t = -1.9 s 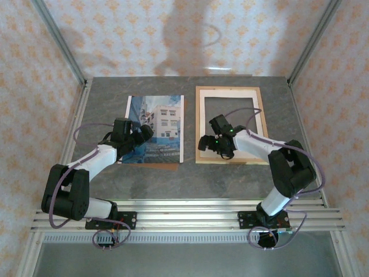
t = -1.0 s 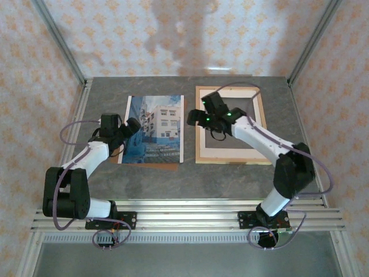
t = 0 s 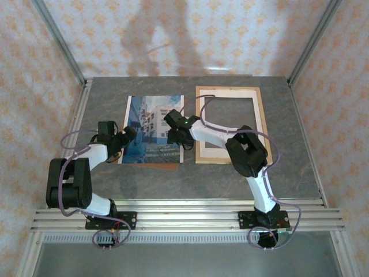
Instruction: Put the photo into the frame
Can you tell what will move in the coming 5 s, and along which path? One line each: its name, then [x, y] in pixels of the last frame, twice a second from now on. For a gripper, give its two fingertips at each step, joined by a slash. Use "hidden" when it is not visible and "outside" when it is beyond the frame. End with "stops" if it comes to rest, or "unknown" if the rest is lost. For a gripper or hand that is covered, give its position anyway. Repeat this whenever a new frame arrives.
building photo print: [153, 128] [154, 127] [154, 127] [151, 126] [149, 126] [149, 126] [149, 126] [149, 126] [150, 124] [150, 122] [150, 120]
robot's left gripper: [120, 147]/[133, 134] [121, 145]/[134, 132] [121, 145]/[133, 132] [121, 145]/[134, 132] [127, 141]/[143, 131] [132, 150]/[149, 143] [135, 151]/[151, 143] [135, 151]/[152, 142] [135, 151]/[152, 142] [134, 148]/[152, 142] [153, 147]/[171, 152]
robot's right gripper: [173, 140]/[186, 141] [171, 141]/[183, 142] [172, 137]/[182, 140] [177, 137]/[180, 139] [179, 136]/[179, 136] [179, 138]/[183, 140] [178, 150]/[182, 151] [177, 151]/[180, 152] [178, 151]/[178, 151] [180, 145]/[180, 145] [177, 133]/[177, 133]

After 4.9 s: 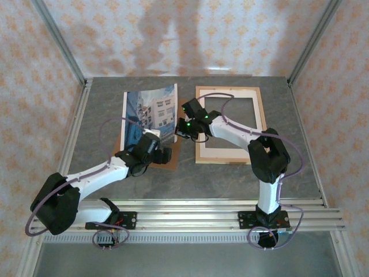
building photo print: [150, 119] [150, 121] [153, 118] [155, 118] [159, 112] [174, 78] [196, 107] [188, 114] [181, 117] [176, 120] [175, 121]
robot's left gripper: [149, 148]/[167, 151] [152, 139]/[169, 146] [160, 142]/[169, 146] [168, 144]/[169, 144] [172, 136]/[172, 136] [185, 87]/[185, 87] [184, 109]/[184, 109] [167, 130]/[167, 130] [159, 140]/[159, 140] stops
robot's right gripper: [177, 134]/[177, 134] [177, 134]/[177, 134] [177, 134]/[177, 134] [177, 133]/[177, 133] [188, 109]/[201, 116] [211, 106]/[224, 115] [224, 113]/[237, 123] [216, 124]/[227, 133] [205, 133]/[212, 139] [201, 132]/[207, 137] [202, 134]/[204, 135]

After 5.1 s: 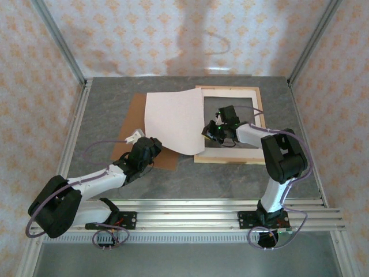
building photo print: [175, 121] [183, 119] [196, 118] [211, 117] [223, 119] [226, 120] [227, 121] stops
robot's left gripper: [158, 141]/[158, 141] [152, 146]/[165, 134] [151, 148]/[164, 135] [159, 144]/[171, 132] stops
robot's right gripper: [203, 134]/[203, 134] [209, 129]/[209, 129] [223, 130]/[223, 130] [240, 126]/[240, 126] [252, 125]/[252, 125] [255, 126]/[255, 126] [255, 127]/[255, 127] [252, 127]/[252, 127] [249, 127]/[249, 127] [247, 124]/[253, 124] [243, 122]/[264, 123]

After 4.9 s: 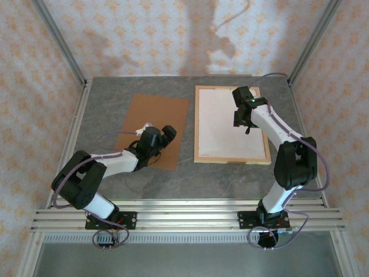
brown backing board: [153, 129] [153, 129] [153, 129] [153, 129] [152, 129] [150, 129] [154, 130] [155, 130] [159, 129] [162, 128] [166, 128]
robot's left gripper: [161, 143]/[173, 131] [158, 141]/[169, 128] [124, 129]/[136, 115] [110, 138]/[124, 126] [113, 140]/[127, 128] [114, 140]/[127, 128] [119, 143]/[133, 132] [123, 147]/[136, 136] [127, 147]/[141, 136] [132, 147]/[147, 137] [134, 146]/[149, 136]
robot's right gripper: [243, 122]/[264, 123] [231, 122]/[252, 124] [175, 135]/[194, 136] [166, 133]/[185, 136] [165, 135]/[183, 137] [160, 135]/[178, 137] [164, 133]/[182, 135] [166, 128]/[183, 131] [167, 117]/[185, 121] [173, 120]/[191, 125] [176, 123]/[195, 128]

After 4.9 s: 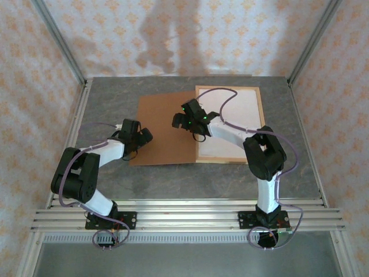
brown backing board: [165, 128] [170, 129] [174, 130] [174, 130] [173, 128] [170, 125] [168, 123] [202, 109] [245, 91] [272, 82] [265, 83]
robot's left gripper: [134, 146]/[149, 136] [137, 145]/[153, 135] [141, 147]/[156, 138] [140, 148]/[156, 139] [140, 148]/[156, 139] [140, 148]/[155, 139] [140, 147]/[155, 139] [138, 136]/[155, 128] [166, 127]/[183, 125] [188, 131]/[202, 132] [190, 133]/[196, 133]
robot's right gripper: [176, 123]/[194, 127] [182, 128]/[201, 131] [190, 124]/[208, 128] [190, 127]/[206, 132] [187, 126]/[203, 131] [186, 119]/[195, 124] [185, 122]/[186, 123] [203, 109]/[204, 109] [264, 93]/[264, 94] [271, 99]/[272, 99] [269, 99]/[270, 100]

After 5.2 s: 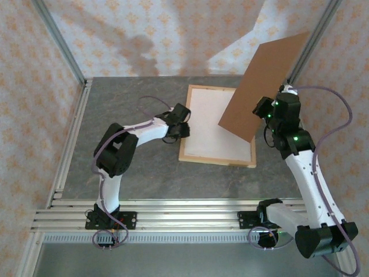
building photo print: [220, 123] [195, 130] [190, 132] stops
brown backing board: [261, 84] [243, 88] [218, 94] [209, 103] [199, 113] [190, 122] stops
wooden picture frame: [220, 124] [195, 131] [190, 132] stops
robot's left gripper: [181, 132]/[186, 132] [156, 140]/[160, 139] [147, 145]/[157, 141] [136, 137]/[150, 125] [142, 137]/[155, 125] [145, 138]/[157, 125] [149, 140]/[161, 128] [153, 141]/[165, 130] stops
robot's right gripper: [263, 100]/[264, 100] [251, 99]/[251, 99] [232, 100]/[232, 100] [213, 115]/[214, 115] [210, 120]/[210, 120] [209, 123]/[209, 124] [209, 125]/[209, 126] [206, 126]/[207, 127] [206, 126]/[206, 126] [209, 127]/[212, 129] [211, 129]/[216, 131]

